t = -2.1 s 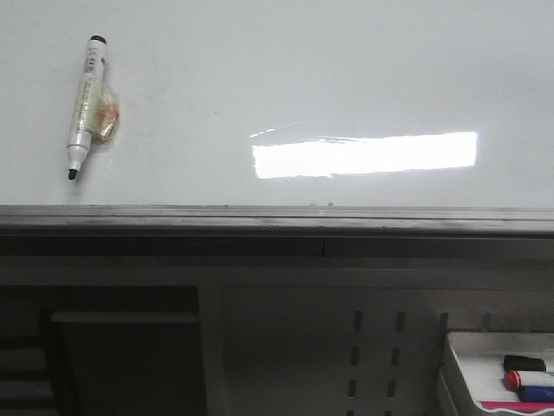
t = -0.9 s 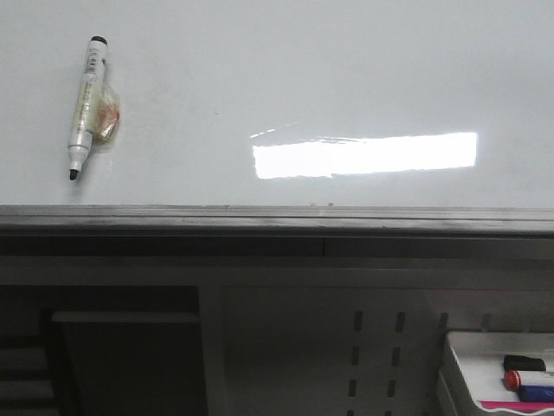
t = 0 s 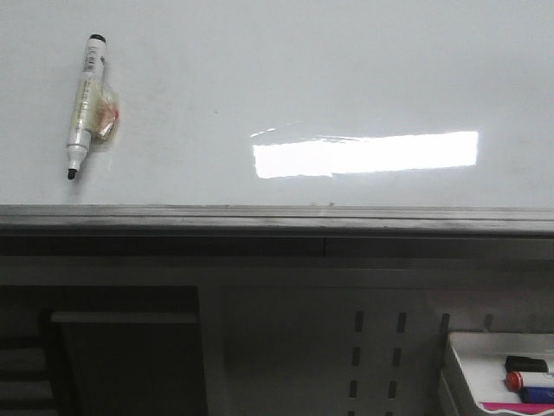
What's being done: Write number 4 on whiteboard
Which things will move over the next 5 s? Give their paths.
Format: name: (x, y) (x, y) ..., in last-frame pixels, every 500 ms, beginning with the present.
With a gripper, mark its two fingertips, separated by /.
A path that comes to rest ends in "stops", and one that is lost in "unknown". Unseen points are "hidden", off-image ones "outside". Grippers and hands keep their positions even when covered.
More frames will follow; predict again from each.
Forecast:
white marker with taped red magnet: (87, 107) (87, 107) (87, 107) (87, 107) (87, 107) (93, 107) (195, 97) (234, 107) (242, 114) (245, 114) (245, 20)
robot's left gripper: outside outside outside outside/(21, 108) (70, 144)/(110, 140) (90, 159)/(99, 159) (158, 155)/(163, 166) (190, 159)/(191, 174) (195, 167)/(195, 184) (197, 149)/(198, 191) outside/(63, 17)
robot's right gripper: outside outside outside outside outside outside outside (391, 10)/(427, 13) (305, 50)/(343, 48) (314, 48)/(328, 47) outside

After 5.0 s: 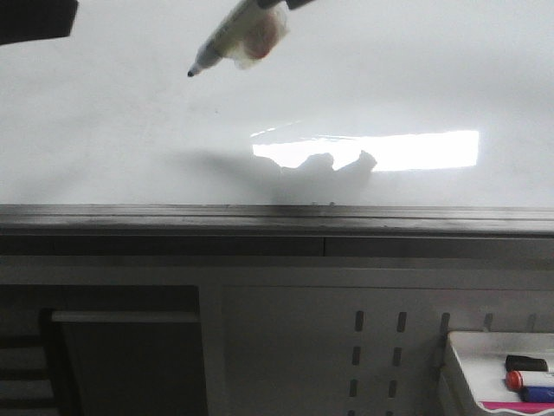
white marker with taped red magnet: (245, 19) (236, 59) (284, 97) (294, 54) (276, 85) (229, 112) (192, 104) (185, 99) (134, 94) (76, 106) (97, 113)
robot's left gripper: outside/(63, 16) outside/(47, 16) outside/(47, 16) outside/(47, 16) outside/(47, 16) (105, 38)/(130, 86) (156, 142)/(174, 190) (175, 170)/(180, 182) (139, 124)/(148, 126) (85, 160)/(96, 158) (86, 157)/(118, 149)
robot's right gripper: outside outside (322, 43)/(334, 42) outside (328, 63)/(339, 62) (286, 23)/(298, 23) (257, 32)/(270, 31) (252, 32)/(266, 32) outside outside outside

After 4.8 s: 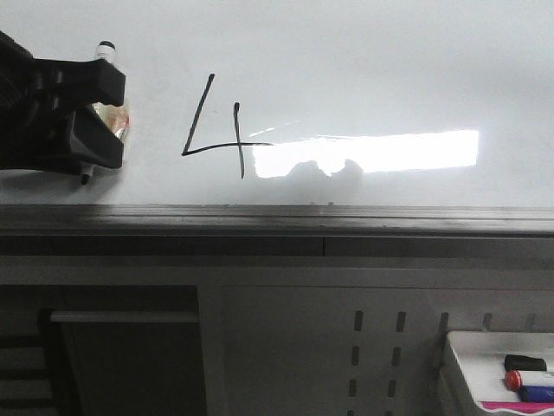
robot's left gripper: (92, 166)/(117, 160) (52, 91)/(80, 83) outside outside stops

